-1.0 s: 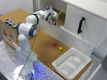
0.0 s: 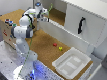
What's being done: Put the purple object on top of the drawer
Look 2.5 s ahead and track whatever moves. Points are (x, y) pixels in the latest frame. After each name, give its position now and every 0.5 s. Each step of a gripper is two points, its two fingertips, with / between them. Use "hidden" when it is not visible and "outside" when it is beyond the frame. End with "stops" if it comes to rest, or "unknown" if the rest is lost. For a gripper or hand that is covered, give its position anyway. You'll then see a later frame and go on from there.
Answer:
gripper: (43, 15)/(41, 15) (36, 16)/(34, 16) (33, 16)/(31, 16) (30, 17)/(29, 18) (30, 18)/(28, 19) (30, 17)/(28, 18)

